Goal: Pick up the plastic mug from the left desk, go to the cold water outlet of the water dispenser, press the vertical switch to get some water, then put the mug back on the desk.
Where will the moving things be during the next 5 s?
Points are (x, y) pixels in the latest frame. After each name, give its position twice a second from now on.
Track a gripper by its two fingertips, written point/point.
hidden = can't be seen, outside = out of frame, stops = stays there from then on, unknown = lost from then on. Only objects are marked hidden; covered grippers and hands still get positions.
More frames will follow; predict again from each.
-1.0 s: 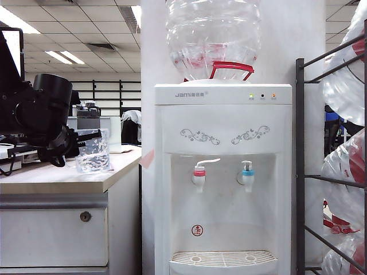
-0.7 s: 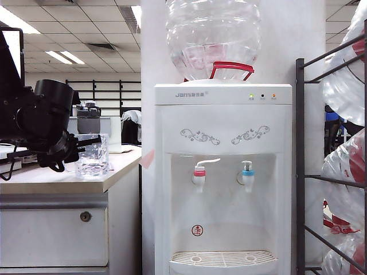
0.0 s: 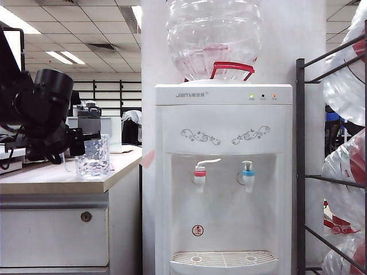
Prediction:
robot's left gripper: (50, 153)/(66, 152) (45, 152)/(61, 151) (39, 152)/(57, 153) (7, 7)/(8, 6) outside outside outside outside outside stops

